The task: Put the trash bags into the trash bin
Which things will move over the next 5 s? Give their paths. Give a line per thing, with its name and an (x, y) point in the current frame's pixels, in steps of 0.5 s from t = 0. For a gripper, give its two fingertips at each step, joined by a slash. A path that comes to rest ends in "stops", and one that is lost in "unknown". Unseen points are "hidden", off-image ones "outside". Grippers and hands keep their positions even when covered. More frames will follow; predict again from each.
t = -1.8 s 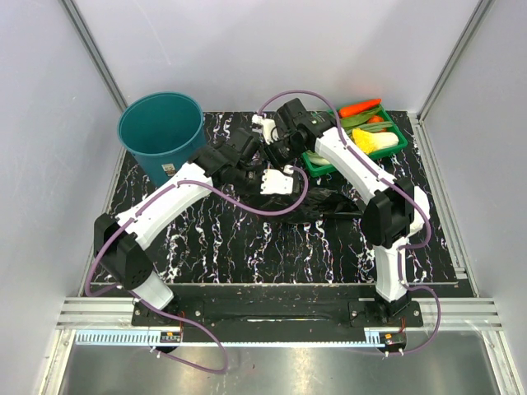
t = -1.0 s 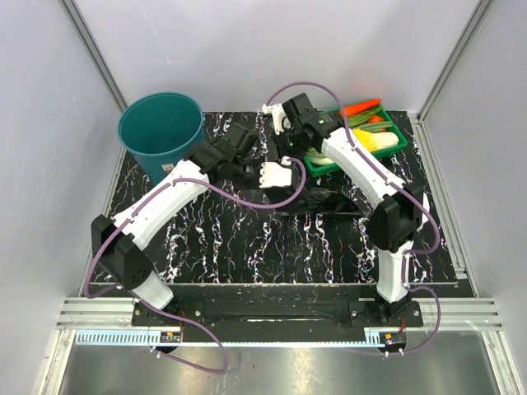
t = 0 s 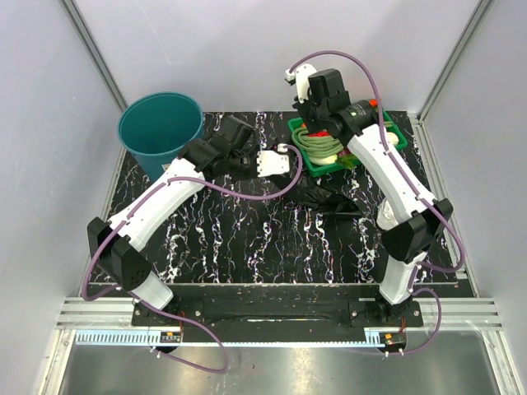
black plastic trash bag: (298, 181) (295, 185) (293, 188) (293, 188) (293, 189) (291, 189) (287, 184) (284, 169) (282, 155) stops
robot's left gripper: (251, 171)/(251, 171) (252, 173)/(252, 173) (250, 183)/(250, 183) (252, 188)/(252, 188) (253, 187)/(253, 187) (256, 181)/(256, 181) (251, 186)/(251, 186) (242, 172)/(242, 172) (244, 150)/(244, 176) (250, 125)/(267, 148) (258, 125)/(276, 141)
robot's right gripper: (309, 121)/(309, 120) (280, 149)/(291, 141) (267, 172)/(273, 162) (263, 180)/(266, 169) (259, 202)/(261, 190) (257, 204)/(261, 192) (261, 190)/(269, 178) (276, 148)/(281, 142) (291, 138)/(291, 138) stops

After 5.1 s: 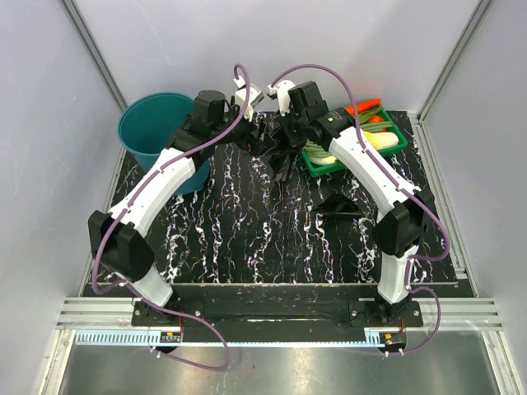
black plastic trash bag: (278, 153) (274, 152) (270, 151) (271, 148) (277, 143) (282, 138) (285, 133) (287, 127) (296, 112) (268, 132) (258, 145)
robot's left gripper: (257, 128)/(275, 143) (265, 136)/(269, 138) (274, 142)/(274, 142) (271, 143)/(271, 143) (258, 131)/(258, 131) (253, 117)/(253, 117) (249, 110)/(249, 110) (244, 101)/(244, 101) (246, 96)/(246, 96) (229, 101)/(229, 101) (242, 105)/(242, 105)
robot's right gripper: (289, 136)/(289, 136) (287, 137)/(287, 137) (285, 140)/(295, 134) (286, 137)/(296, 131) (297, 128)/(305, 123) (307, 112)/(316, 107) (312, 103)/(325, 93) (316, 96)/(332, 83) (323, 86)/(343, 69) (334, 115)/(354, 101) (289, 133)/(302, 120)

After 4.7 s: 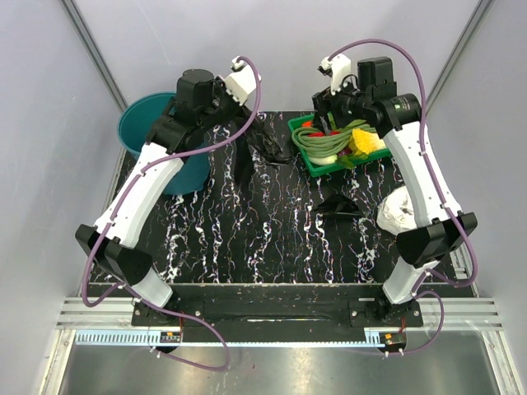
black plastic trash bag: (254, 143) (262, 147) (267, 150) (270, 153) (275, 145) (273, 140) (274, 142) (276, 147) (274, 151) (270, 153) (269, 157)
robot's left gripper: (235, 101)/(235, 101) (245, 106)/(245, 106) (248, 114)/(248, 114) (247, 115)/(250, 119) (236, 97)/(259, 117) (261, 125)/(277, 139) (275, 135)/(284, 143) (276, 138)/(286, 146) (286, 142)/(286, 142) (274, 136)/(274, 136) (272, 139)/(272, 139)
robot's right gripper: (313, 124)/(330, 111) (273, 143)/(284, 129) (272, 140)/(274, 137) (274, 143)/(274, 143) (282, 130)/(282, 130) (283, 121)/(283, 121) (282, 121)/(282, 121) (282, 121)/(282, 121) (283, 123)/(283, 123) (283, 125)/(293, 119) (282, 130)/(293, 125)

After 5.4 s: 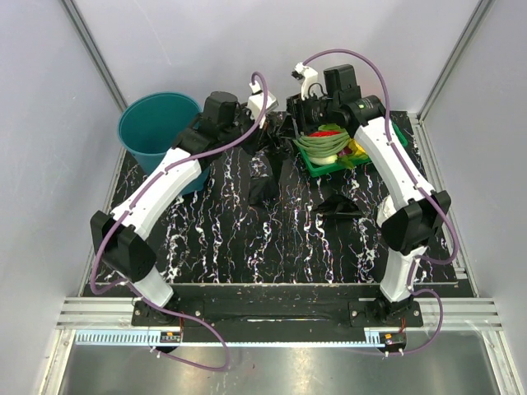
black plastic trash bag: (270, 157) (272, 158) (272, 145) (279, 103) (279, 112) (276, 113) (282, 76) (282, 108) (290, 182) (290, 28) (296, 76)
robot's left gripper: (273, 142)/(273, 142) (274, 144)/(274, 144) (265, 137)/(265, 137) (239, 114)/(239, 114) (212, 93)/(212, 93) (209, 97)/(209, 97) (237, 46)/(237, 46) (263, 154)/(263, 154) (259, 177)/(259, 177) outside (216, 43)/(216, 43)
robot's right gripper: (278, 135)/(287, 130) (276, 135)/(277, 135) (290, 128)/(290, 128) (319, 110)/(319, 110) (345, 96)/(345, 96) (343, 91)/(343, 91) (323, 41)/(323, 41) (324, 124)/(324, 124) (323, 159)/(323, 159) outside (388, 18)/(388, 18)

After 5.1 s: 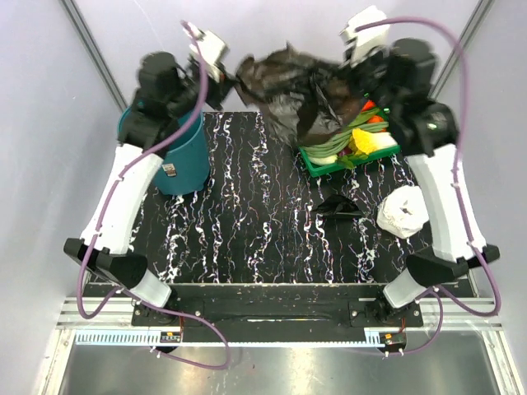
black plastic trash bag: (298, 95) (288, 173) (287, 82) (279, 128) (239, 94) (193, 82) (181, 98) (185, 109) (178, 119) (164, 123) (163, 127)
robot's left gripper: (238, 78)/(238, 78) (253, 149)/(253, 149) (247, 75)/(247, 75) (255, 194)/(255, 194) (208, 97)/(208, 97) (172, 121)/(172, 121) (168, 140)/(168, 140) (136, 98)/(136, 98) (117, 105)/(117, 105) (101, 105)/(101, 105) (97, 117)/(97, 117)
robot's right gripper: (344, 65)/(344, 65) (316, 129)/(316, 129) (342, 62)/(342, 62) (318, 175)/(318, 175) (306, 114)/(306, 114) (240, 125)/(240, 125) (224, 112)/(224, 112) (221, 99)/(221, 99) (218, 89)/(218, 89) (215, 103)/(215, 103) (215, 112)/(215, 112)

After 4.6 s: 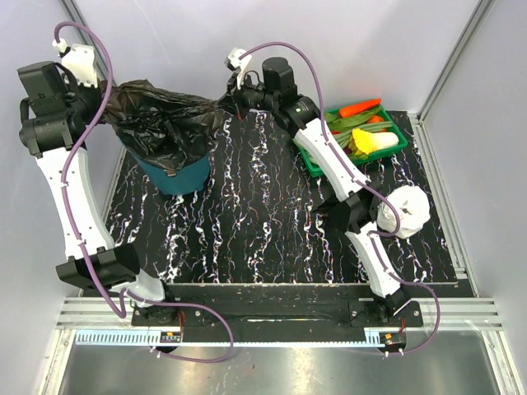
black plastic trash bag: (164, 124) (163, 128) (162, 135) (164, 140) (166, 143) (167, 142) (168, 141) (169, 140) stops
robot's left gripper: (98, 106)/(98, 106) (97, 122)/(97, 122) (93, 118)/(93, 118) (99, 145)/(99, 145) (89, 147)/(89, 147) (90, 149)/(90, 149) (106, 160)/(106, 160) (126, 157)/(126, 157) (126, 157)/(130, 157) (119, 150)/(129, 150) (121, 152)/(130, 152)
robot's right gripper: (215, 106)/(215, 106) (215, 112)/(215, 112) (218, 120)/(218, 120) (219, 117)/(219, 117) (216, 109)/(216, 109) (211, 108)/(211, 108) (210, 112)/(210, 112) (210, 121)/(210, 121) (211, 136)/(219, 122) (231, 133)/(244, 118) (217, 133)/(233, 123)

